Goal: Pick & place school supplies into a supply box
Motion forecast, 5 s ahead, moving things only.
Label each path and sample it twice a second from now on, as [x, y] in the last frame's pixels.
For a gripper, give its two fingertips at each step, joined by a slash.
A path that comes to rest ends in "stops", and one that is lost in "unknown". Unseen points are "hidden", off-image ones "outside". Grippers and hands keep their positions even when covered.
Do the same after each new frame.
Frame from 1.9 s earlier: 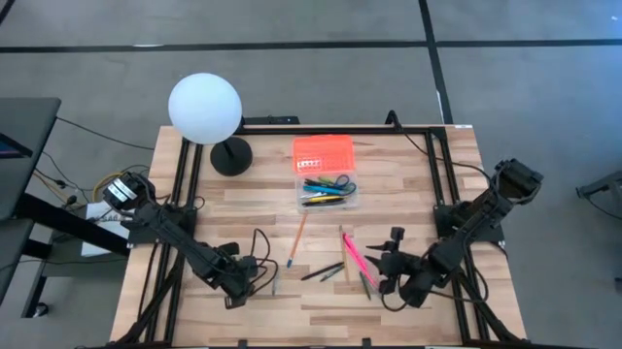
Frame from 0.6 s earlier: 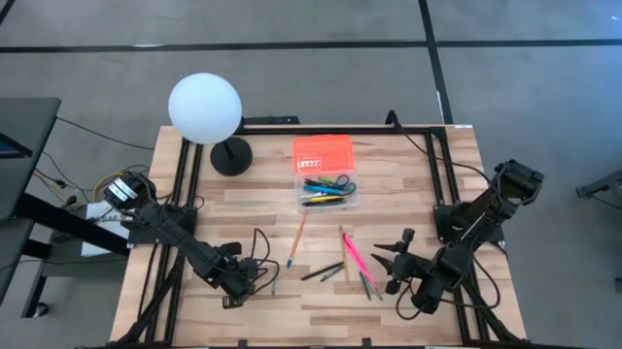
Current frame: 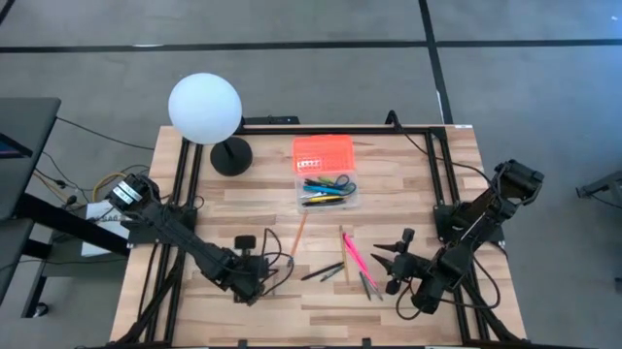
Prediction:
pink pen: [356, 253] [356, 253] [356, 253] [356, 253] [356, 253] [356, 253] [356, 253] [356, 253] [356, 253] [363, 251] [374, 250]
robot's left gripper: [258, 266]/[258, 266] [298, 217]/[298, 217] [319, 188]/[319, 189] [316, 183]/[316, 183] [316, 181]/[317, 188] [307, 216]/[307, 225] [289, 250]/[289, 258] [279, 261]/[280, 269] stops
robot's right gripper: [371, 254]/[373, 246] [371, 254]/[374, 246] [374, 248]/[377, 241] [374, 248]/[376, 241] [373, 247]/[376, 240] [360, 253]/[362, 246] [351, 245]/[353, 238] [351, 247]/[353, 240] [348, 246]/[351, 239] [354, 244]/[356, 238] [364, 248]/[365, 244]

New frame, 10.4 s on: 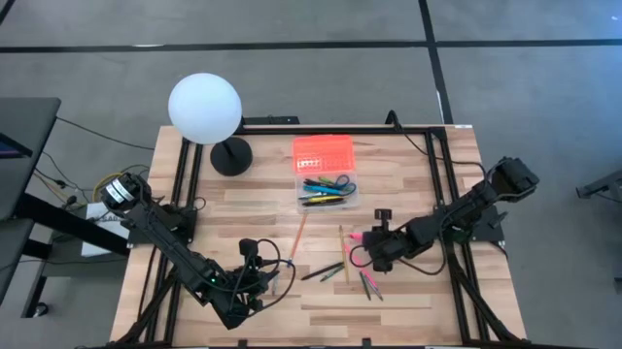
pink pen: [371, 238] [348, 203] [337, 186] [332, 181] stops
robot's left gripper: [278, 262]/[279, 271] [277, 261]/[278, 270] [277, 261]/[278, 270] [278, 260]/[279, 268] [279, 254]/[281, 263] [288, 242]/[290, 249] [297, 236]/[299, 243] [300, 233]/[302, 240] [298, 235]/[300, 242] [296, 234]/[299, 242] [298, 236]/[302, 248]
robot's right gripper: [366, 238]/[366, 236] [340, 199]/[340, 198] [332, 183]/[332, 181] [330, 181]/[331, 178] [328, 185]/[330, 176] [330, 213]/[330, 202] [356, 236]/[357, 227] [371, 244]/[373, 234] stops

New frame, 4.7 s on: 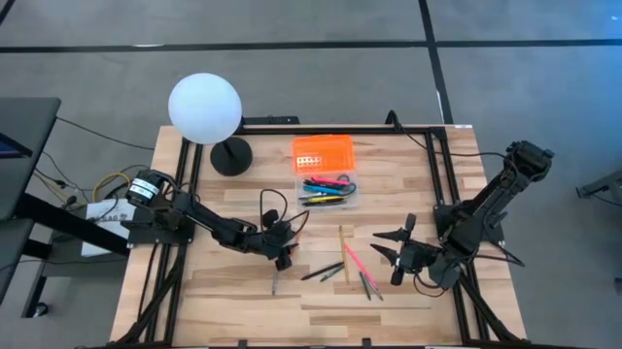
orange pencil with blue eraser: [297, 239] [300, 239] [300, 239] [299, 241] [297, 243] [293, 244] [289, 245] [285, 246] [297, 232] [319, 206] [325, 186]
robot's left gripper: [296, 233]/[299, 244] [300, 237]/[303, 248] [298, 243]/[299, 251] [297, 248]/[297, 253] [285, 246]/[285, 249] [276, 246]/[276, 249] [272, 248]/[272, 251] [276, 246]/[276, 246] [282, 238]/[282, 239] [304, 203]/[304, 203] [322, 183]/[322, 183]

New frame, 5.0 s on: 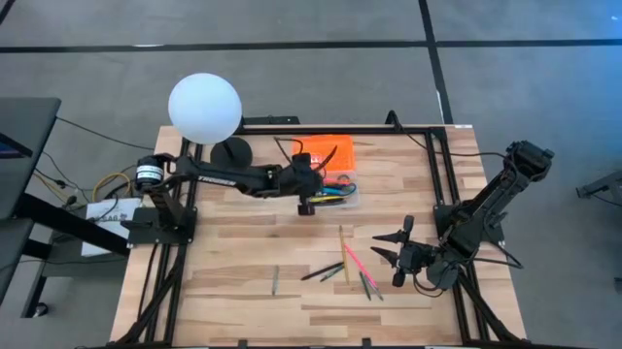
robot's left gripper: [322, 183]/[322, 184] [322, 186]/[322, 187] [320, 183]/[319, 187] [319, 196]/[318, 204] [287, 236]/[287, 244] [273, 240]/[275, 248] stops
robot's right gripper: [371, 247]/[372, 238] [371, 248]/[372, 239] [371, 247]/[373, 239] [368, 252]/[369, 243] [359, 255]/[360, 247] [356, 256]/[359, 248] [355, 261]/[357, 253] [356, 261]/[359, 254] [359, 264]/[361, 256] [374, 262]/[376, 255] [377, 258]/[378, 257]

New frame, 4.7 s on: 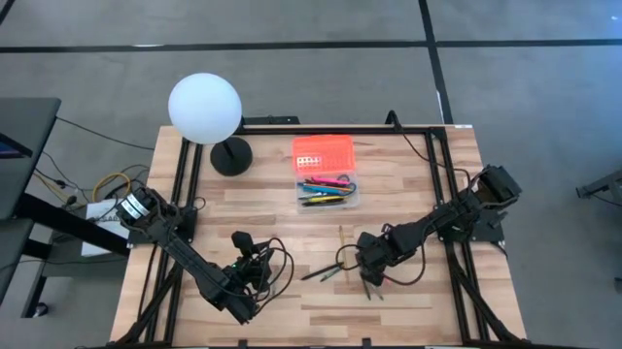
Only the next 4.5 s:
pink pencil: [369, 265] [367, 261] [365, 258] [361, 251] [348, 232] [334, 212] [323, 197] stops
robot's left gripper: [270, 242]/[273, 249] [271, 242]/[273, 249] [271, 242]/[273, 249] [271, 241]/[273, 249] [271, 242]/[274, 249] [271, 242]/[274, 249] [271, 243]/[274, 251] [272, 254]/[275, 262] [275, 261]/[279, 269] [274, 263]/[283, 276]
robot's right gripper: [376, 261]/[378, 256] [377, 258]/[377, 257] [373, 254]/[373, 254] [356, 226]/[356, 226] [327, 186]/[327, 186] [326, 185]/[327, 184] [326, 189]/[328, 181] [334, 203]/[334, 194] [354, 221]/[356, 212] [369, 226]/[371, 217]

